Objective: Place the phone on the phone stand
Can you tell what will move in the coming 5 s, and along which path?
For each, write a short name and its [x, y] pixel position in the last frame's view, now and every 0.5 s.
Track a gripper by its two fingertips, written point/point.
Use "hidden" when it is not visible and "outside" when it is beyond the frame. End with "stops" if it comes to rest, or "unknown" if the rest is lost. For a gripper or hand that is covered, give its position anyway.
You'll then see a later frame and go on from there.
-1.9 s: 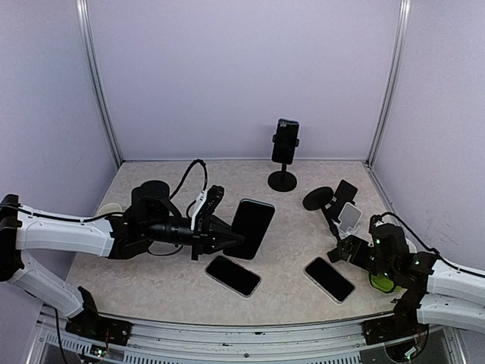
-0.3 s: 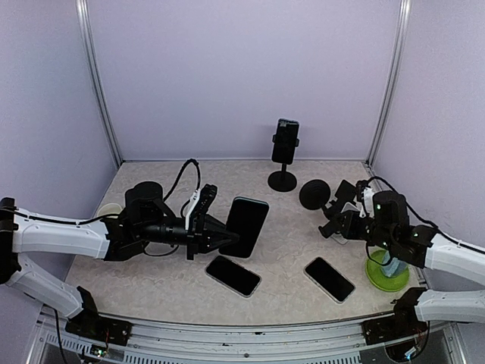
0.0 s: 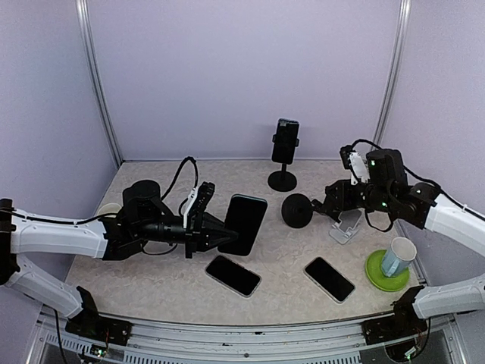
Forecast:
black phone with teal edge: [242, 225] [234, 224] [219, 224] [208, 223] [205, 219] [193, 208] [192, 207] stops
black round-base phone stand: [309, 209] [279, 217] [250, 226] stops
robot's left gripper: [237, 233]/[237, 235] [228, 232]/[228, 233] [213, 232]/[213, 234] [203, 231]/[204, 233] [200, 228]/[200, 230] [191, 217]/[191, 219] stops
robot's right gripper: [327, 190]/[333, 189] [287, 180]/[291, 176] [241, 195]/[243, 184] [230, 192]/[236, 168] [259, 203]/[271, 179] [245, 210]/[259, 193] [249, 209]/[258, 197] [251, 206]/[254, 201] [246, 200]/[250, 196] [252, 204]/[255, 199] [254, 215]/[268, 193]

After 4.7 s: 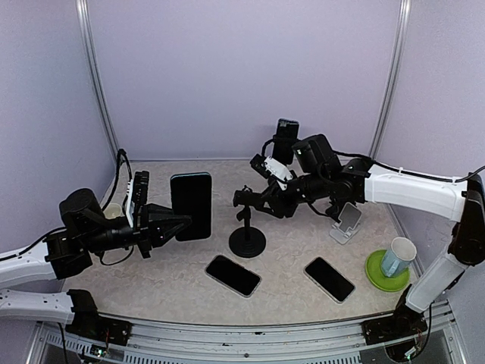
black phone with teal edge: [191, 206] [188, 206] [186, 206] [183, 207] [184, 208] [184, 208] [183, 209] [195, 215] [207, 221] [217, 222] [219, 223]
robot's left gripper: [189, 216]/[190, 217] [190, 217]/[191, 218] [186, 216]/[187, 217] [183, 216]/[183, 218] [183, 217]/[183, 219] [183, 217]/[183, 219] [182, 217]/[183, 219] [189, 222]/[190, 224] [204, 231]/[204, 233] [213, 230]/[213, 232] [215, 231]/[216, 233]
robot's right gripper: [256, 207]/[264, 196] [253, 220]/[265, 189] [250, 209]/[256, 178] [246, 214]/[247, 190] [243, 206]/[243, 191] [245, 208]/[242, 191] [239, 217]/[241, 179] [253, 176]/[274, 131] [244, 194]/[244, 163] [226, 214]/[220, 188] [212, 221]/[208, 203]

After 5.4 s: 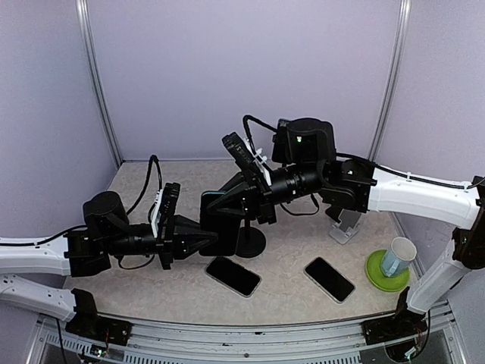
black phone with teal edge: [221, 224] [226, 218] [265, 182] [284, 173] [286, 180] [285, 180] [284, 183] [277, 185] [265, 192] [251, 202] [244, 207]
robot's left gripper: [216, 232]/[216, 234] [211, 216]/[213, 235] [204, 200]/[215, 228] [214, 199]/[228, 220] [226, 190]/[236, 204] [238, 197]/[243, 207] [237, 196]/[242, 204] [239, 199]/[240, 203] [240, 200]/[241, 205] [241, 203]/[242, 208] [241, 204]/[242, 209]
robot's right gripper: [207, 210]/[207, 207] [210, 208]/[209, 206] [267, 155]/[267, 153] [283, 151]/[283, 149] [280, 162]/[280, 160] [279, 162]/[279, 159] [278, 164]/[277, 161] [271, 166]/[271, 164] [255, 176]/[254, 173] [239, 187]/[238, 185] [234, 197]/[232, 194]

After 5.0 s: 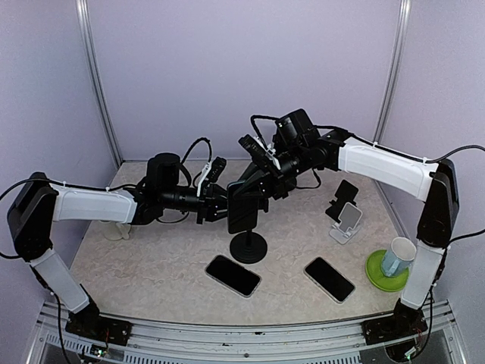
black phone with teal edge: [243, 207] [246, 208] [248, 210] [247, 213] [248, 213] [250, 211] [252, 206] [252, 206] [255, 200] [258, 194] [257, 192]
black round-base phone stand: [249, 231] [249, 231] [248, 232] [248, 232] [247, 233] [248, 232] [249, 230] [249, 230] [248, 223] [248, 216] [246, 213]
robot's left gripper: [241, 204]/[242, 209] [241, 205]/[241, 210] [240, 205]/[240, 210] [238, 205]/[238, 210] [239, 205]/[240, 210] [234, 203]/[235, 208] [234, 202]/[234, 207] [234, 202]/[234, 207] [231, 192]/[230, 204] [230, 191]/[230, 207] [227, 186]/[228, 202]
robot's right gripper: [234, 197]/[232, 194] [240, 195]/[238, 193] [241, 200]/[240, 198] [239, 198]/[238, 197] [243, 202]/[242, 200] [246, 198]/[245, 196] [246, 195]/[245, 193] [245, 195]/[244, 193] [253, 186]/[253, 185] [253, 183]/[253, 181] [248, 181]/[248, 179]

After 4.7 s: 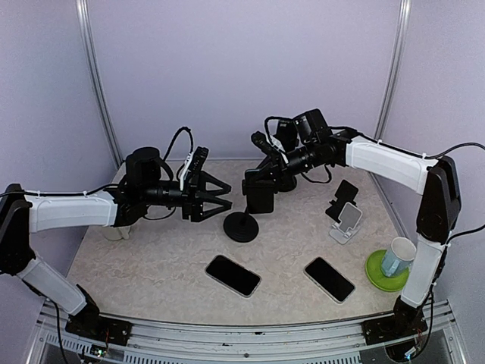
black phone with teal edge: [260, 191] [254, 192] [251, 193] [251, 194] [252, 194] [252, 195] [251, 196] [250, 196] [249, 196] [249, 198] [247, 201]
black round-base phone stand: [247, 212] [245, 214] [244, 215] [244, 216] [245, 217] [245, 218] [245, 219] stops
robot's left gripper: [230, 189]/[230, 205] [225, 186]/[227, 202] [230, 181]/[233, 195] [235, 185]/[238, 195] [241, 189]/[242, 191] [242, 189]/[243, 193] [241, 191]/[241, 195] [239, 191]/[240, 195] [238, 189]/[240, 193] [239, 192]/[240, 196] [236, 194]/[237, 198]
robot's right gripper: [251, 181]/[251, 179] [244, 182]/[244, 181] [243, 182]/[242, 180] [242, 182]/[242, 180] [242, 182]/[242, 181] [242, 181]/[240, 170] [251, 185]/[252, 169] [253, 190]/[256, 182] [253, 187]/[255, 183] [252, 191]/[254, 185] [253, 193]/[253, 188]

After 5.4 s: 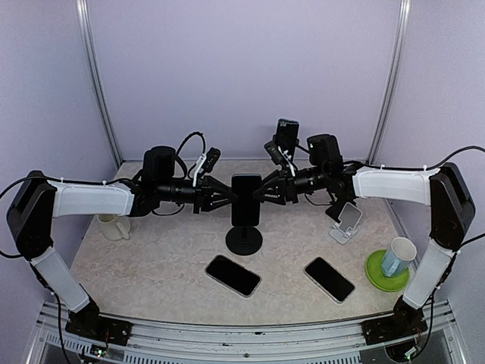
black phone with teal edge: [246, 200] [245, 199] [238, 172] [229, 147] [223, 137] [225, 142] stops
black round-base phone stand: [244, 222] [245, 222] [239, 198] [234, 174] [228, 161] [227, 165] stops
robot's left gripper: [234, 194]/[235, 197] [233, 193]/[234, 196] [226, 170]/[227, 173] [219, 143]/[221, 145] [214, 134]/[215, 136] [216, 138]/[218, 140] [217, 135]/[220, 140] [211, 131]/[219, 142] [195, 135]/[208, 145] [203, 163]/[219, 175] [199, 196]/[218, 210]
robot's right gripper: [253, 196]/[253, 191] [255, 203]/[255, 196] [284, 185]/[287, 174] [302, 187]/[309, 175] [311, 201]/[319, 187] [311, 207]/[320, 193] [311, 209]/[319, 194] [311, 209]/[319, 195] [309, 200]/[325, 189] [315, 190]/[335, 181] [342, 172]/[366, 171]

